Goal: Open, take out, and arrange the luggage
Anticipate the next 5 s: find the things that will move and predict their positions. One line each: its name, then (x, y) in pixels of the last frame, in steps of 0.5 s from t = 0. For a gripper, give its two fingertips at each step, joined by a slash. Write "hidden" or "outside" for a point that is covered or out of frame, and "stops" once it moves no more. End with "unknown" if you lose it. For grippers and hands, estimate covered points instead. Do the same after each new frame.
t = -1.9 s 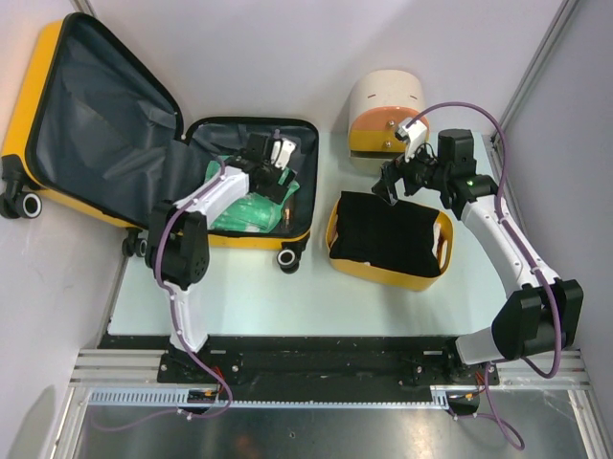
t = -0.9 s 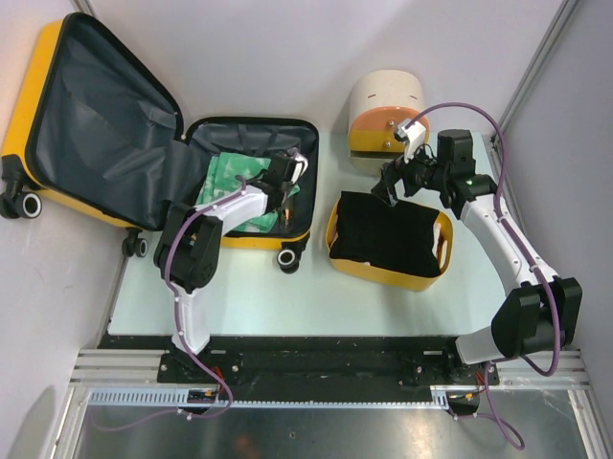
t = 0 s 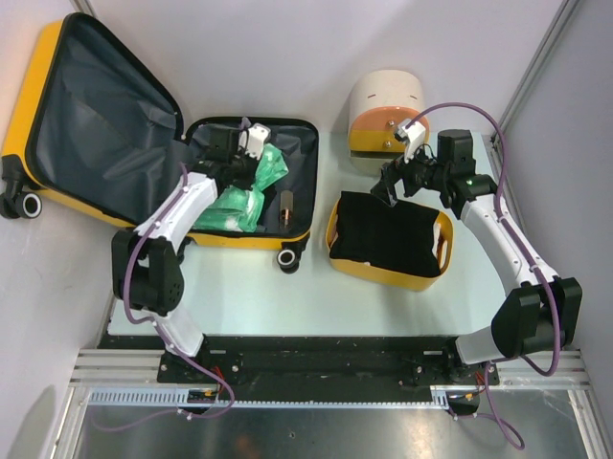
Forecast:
green tie-dye garment: (240, 190) (242, 189) (243, 188) (245, 189) (251, 192) (257, 196) (258, 197) (257, 196) (256, 193) (242, 178) (241, 181)
robot's left gripper: (253, 179)/(253, 179) (252, 175)/(252, 175) (253, 163)/(254, 163) (256, 173)/(260, 175) (259, 175)/(264, 177) (263, 174)/(264, 175) (267, 198)/(285, 217) (267, 203)/(284, 226) (266, 207)/(267, 208) (247, 179)/(248, 179) (246, 185)/(248, 186)
robot's right gripper: (372, 190)/(394, 171) (369, 191)/(391, 175) (371, 188)/(393, 174) (372, 188)/(394, 173) (373, 187)/(395, 173) (373, 187)/(395, 173) (373, 188)/(394, 174) (372, 188)/(394, 174) (372, 188)/(394, 174) (370, 187)/(391, 173) (320, 188)/(333, 158)

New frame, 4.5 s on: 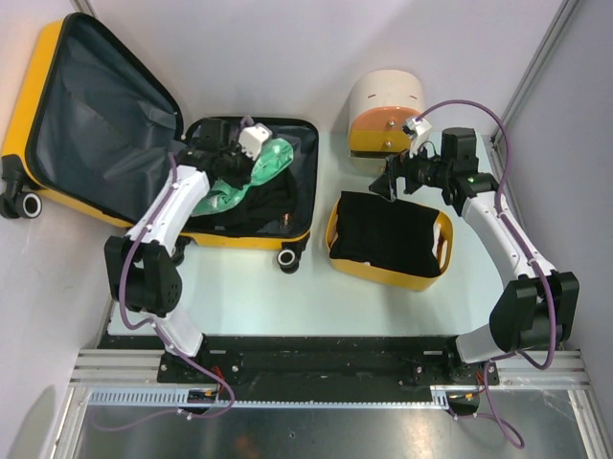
green tie-dye garment: (241, 178) (241, 181) (241, 185) (241, 187) (239, 185) (235, 186) (257, 183) (301, 174) (345, 165) (376, 169) (390, 174)
robot's left gripper: (247, 178)/(248, 179) (246, 185)/(248, 186) (247, 191)/(248, 193) (246, 192)/(248, 193) (217, 177)/(237, 192) (220, 198)/(244, 212) (218, 198)/(233, 205) (226, 152)/(226, 152) (310, 141)/(310, 141) (352, 154)/(352, 154) (365, 169)/(365, 169)
robot's right gripper: (370, 187)/(391, 173) (319, 188)/(331, 158) (291, 178)/(294, 147) (284, 176)/(280, 152) (273, 156)/(273, 155) (259, 148)/(259, 147) (261, 146)/(261, 146) (288, 114)/(288, 114) (386, 128)/(386, 128) (428, 151)/(428, 151) (440, 175)/(440, 175)

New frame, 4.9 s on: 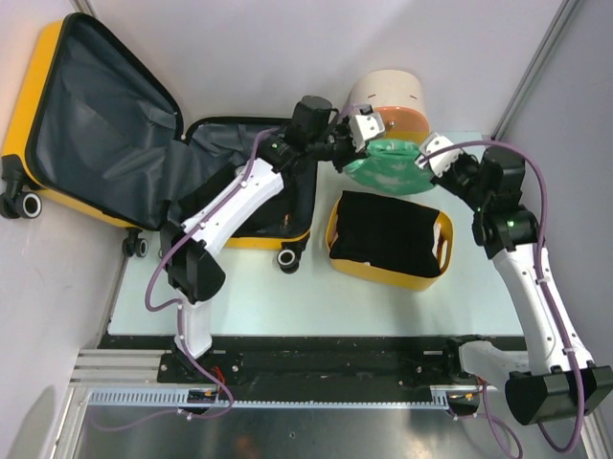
green tie-dye garment: (390, 167) (389, 202) (387, 224) (387, 231) stops
plain black garment: (239, 198) (239, 198) (239, 198) (239, 198) (239, 198) (239, 198) (245, 200) (252, 202) stops
robot's left gripper: (367, 152)/(367, 152) (358, 220)/(358, 220) (350, 229)/(350, 252) (358, 191)/(363, 221) (332, 193)/(344, 215) (230, 152)/(250, 157) (258, 183)/(264, 184) (279, 210)/(289, 217) (249, 176)/(271, 194) (268, 205)/(287, 223) (269, 211)/(270, 212)
robot's right gripper: (444, 157)/(444, 157) (431, 232)/(432, 232) (418, 287)/(429, 254) (405, 256)/(421, 228) (413, 256)/(430, 231) (383, 217)/(406, 192) (380, 215)/(404, 193) (375, 209)/(398, 187) (366, 204)/(388, 181) stops

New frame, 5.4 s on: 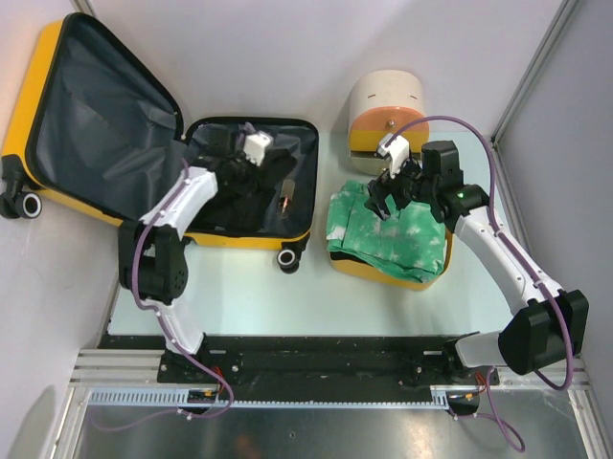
plain black garment: (241, 191) (235, 187) (246, 194) (248, 197) (254, 172) (280, 138) (344, 162) (384, 203) (385, 220) stops
robot's left gripper: (254, 188)/(254, 188) (240, 180)/(240, 180) (249, 191)/(260, 198) (256, 202)/(262, 206) (248, 166)/(248, 166) (262, 115)/(262, 115) (352, 132)/(352, 132) (392, 228)/(392, 228) (378, 235)/(377, 253) (296, 153)/(314, 180) (229, 201)/(254, 209)
robot's right gripper: (365, 204)/(387, 181) (365, 204)/(387, 181) (365, 204)/(387, 181) (365, 204)/(386, 181) (366, 205)/(387, 182) (387, 191)/(413, 174) (428, 179)/(459, 170) (446, 182)/(478, 177) (418, 199)/(443, 195) (377, 207)/(398, 188) (375, 226)/(395, 204)

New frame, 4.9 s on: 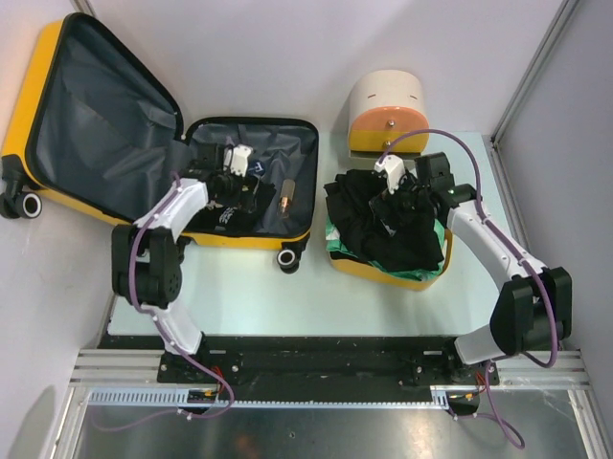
black floral-print shirt: (227, 203) (227, 203) (227, 203) (225, 199) (246, 175) (299, 152) (344, 149) (362, 180) (380, 210) (386, 218) (387, 219)
robot's left gripper: (229, 199)/(254, 207) (234, 208)/(258, 217) (235, 209)/(258, 217) (244, 207)/(244, 207) (242, 168)/(242, 168) (264, 131)/(265, 132) (360, 151)/(361, 152) (386, 221)/(387, 231) (354, 172)/(363, 201) (293, 181)/(309, 195) (261, 175)/(280, 184)
robot's right gripper: (375, 226)/(394, 205) (382, 212)/(405, 191) (387, 204)/(412, 185) (387, 202)/(412, 184) (386, 200)/(412, 183) (394, 195)/(421, 181) (430, 185)/(460, 180) (437, 187)/(465, 183) (380, 207)/(402, 186) (385, 235)/(402, 208) (354, 240)/(365, 203)

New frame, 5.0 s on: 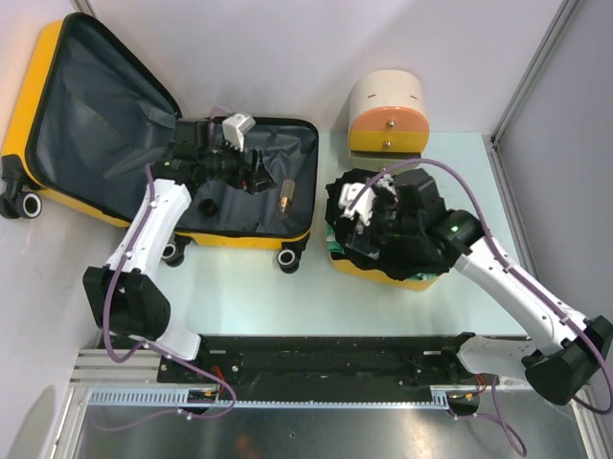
green tie-dye garment: (387, 229) (391, 229) (437, 211) (487, 196) (497, 191) (495, 189) (491, 174) (483, 146) (479, 128) stops
plain black garment: (383, 220) (387, 221) (434, 205) (484, 191) (494, 186) (492, 185) (488, 169) (481, 141) (477, 123) stops
black floral-print shirt: (387, 219) (392, 215) (440, 200) (491, 187) (504, 182) (504, 181) (498, 165) (488, 137) (482, 118) stops
yellow basket: (389, 243) (392, 242) (436, 226) (484, 210) (494, 205) (493, 205) (489, 189) (481, 161) (476, 143) stops
folded black cloth: (385, 233) hidden hidden hidden (492, 196) (492, 196) (488, 181) (480, 153) (475, 134) hidden hidden
robot's right gripper: (348, 242)/(358, 205) (319, 266)/(311, 234) (372, 246)/(363, 221) (438, 236)/(429, 205) (435, 223)/(467, 201) (493, 267)/(528, 268) (473, 228)/(505, 230) (464, 182)/(492, 186) (479, 157)/(505, 158) (392, 157)/(415, 139) (390, 147)/(410, 132)

